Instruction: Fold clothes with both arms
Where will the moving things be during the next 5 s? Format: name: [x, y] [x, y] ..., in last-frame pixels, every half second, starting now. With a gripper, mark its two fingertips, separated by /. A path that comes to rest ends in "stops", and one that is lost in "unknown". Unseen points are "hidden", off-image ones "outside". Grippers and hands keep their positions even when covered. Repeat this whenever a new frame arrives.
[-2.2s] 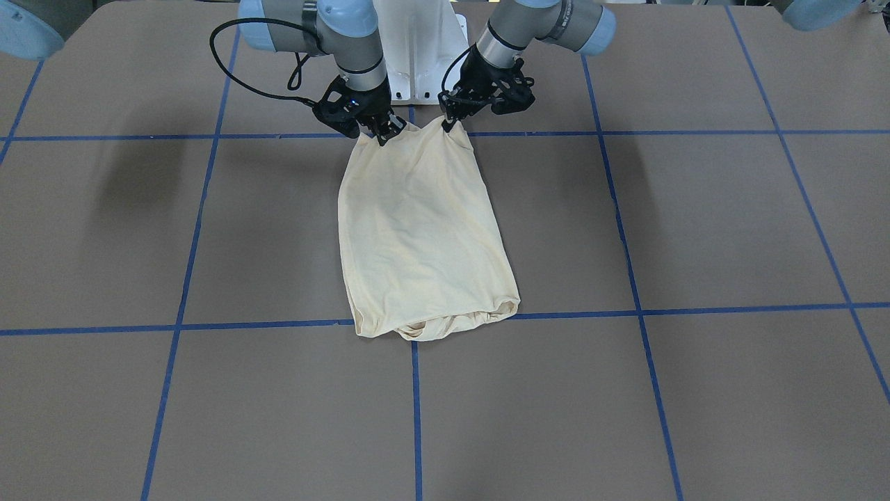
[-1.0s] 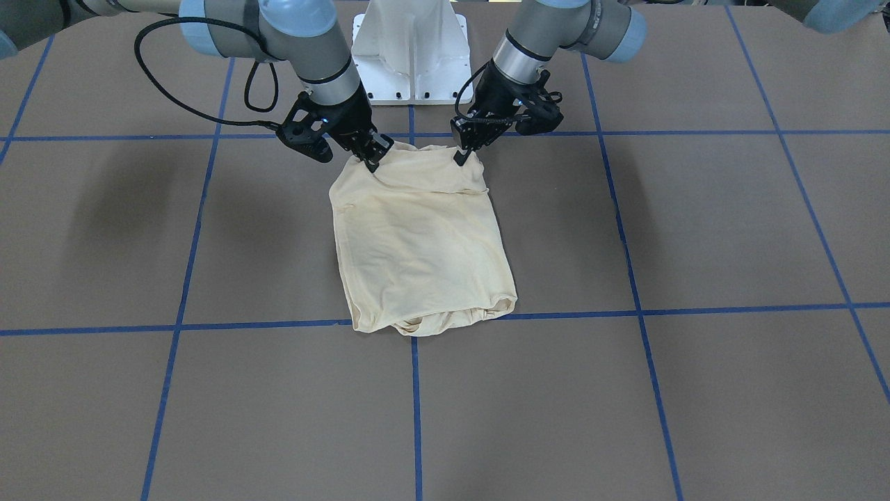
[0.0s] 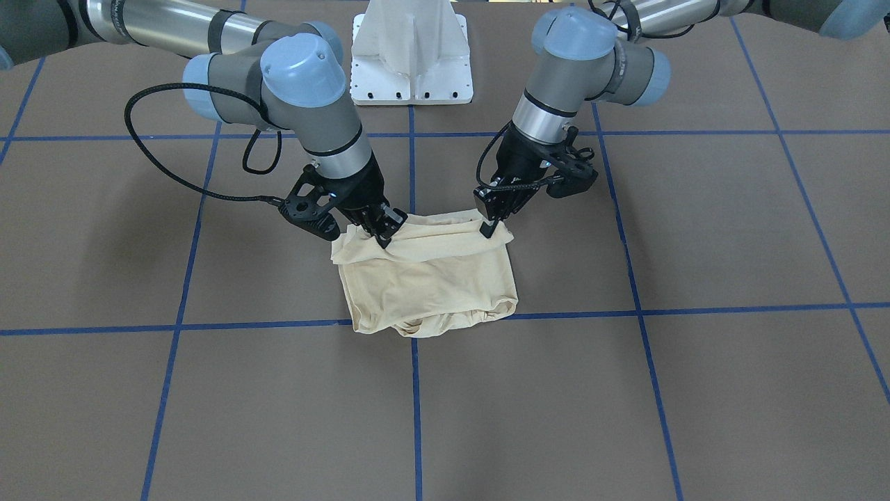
robot's left gripper: [487, 237]/[485, 238] [482, 254]/[480, 255] [484, 259]/[482, 260] [483, 262]/[481, 263] [481, 262]/[478, 263] [509, 260]/[478, 272] [541, 259]/[505, 272] [586, 255]/[548, 267] [596, 256]/[559, 267] [601, 257]/[564, 269] [605, 258]/[569, 271]
robot's right gripper: [385, 247]/[383, 246] [401, 264]/[399, 263] [397, 279]/[395, 278] [395, 287]/[393, 286] [404, 298]/[390, 290] [407, 310]/[364, 288] [435, 270]/[388, 255] [442, 234]/[393, 229] [435, 241]/[389, 242] [448, 264]/[403, 266] [460, 297]/[413, 298]

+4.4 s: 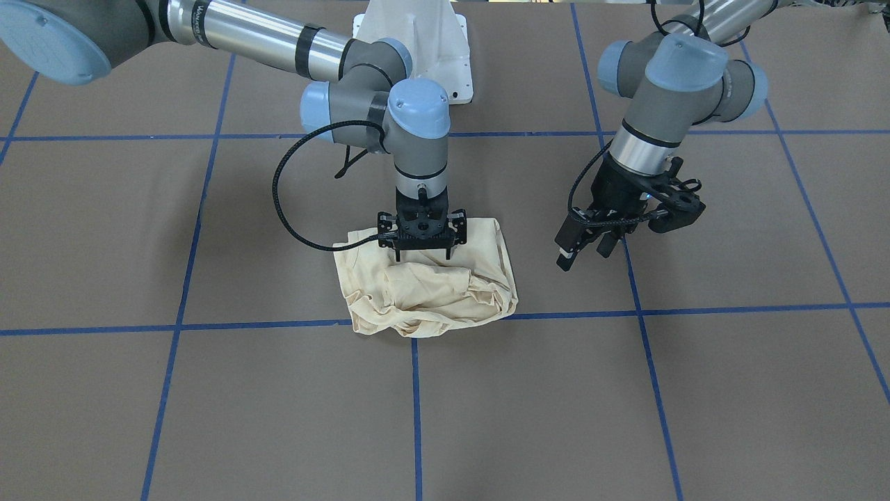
robot's left gripper: [601, 257]/[563, 269] [605, 258]/[568, 270] [606, 258]/[570, 270] [615, 260]/[578, 273] [636, 268]/[598, 280] [641, 268]/[603, 281] [644, 269]/[607, 282] [647, 270]/[609, 283] [668, 268]/[628, 279] [727, 269]/[682, 277] [778, 280]/[731, 290]
robot's right gripper: [447, 259]/[401, 261] [458, 289]/[412, 290] [450, 329]/[404, 329] [451, 352]/[402, 351] [487, 323]/[431, 329] [485, 304]/[434, 311] [492, 316]/[442, 323] [493, 324]/[444, 332] [504, 316]/[449, 325] [409, 321]/[348, 324] [284, 333]/[220, 335]

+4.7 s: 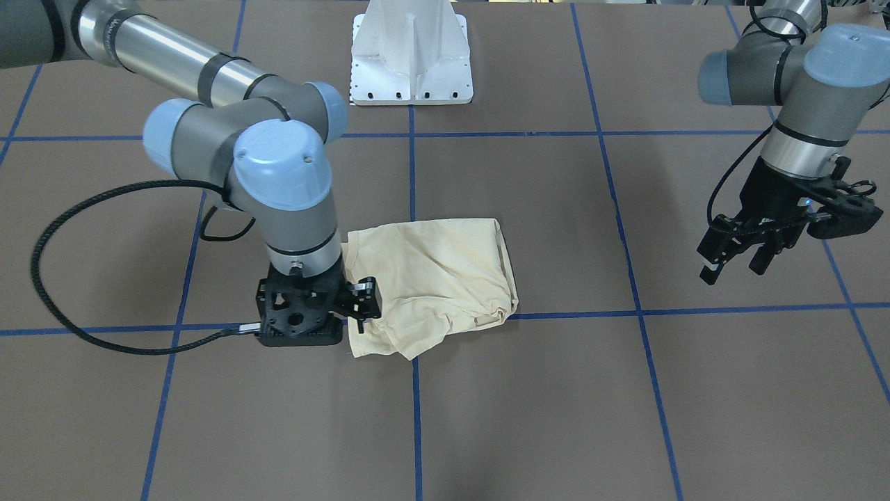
robot's left gripper: [750, 273]/[704, 281] [785, 284]/[738, 295] [830, 284]/[777, 293] outside/[878, 259] outside outside outside outside stops
robot's right gripper: [365, 328]/[303, 330] [247, 338]/[182, 339] [115, 356]/[43, 358] outside outside outside outside outside stops

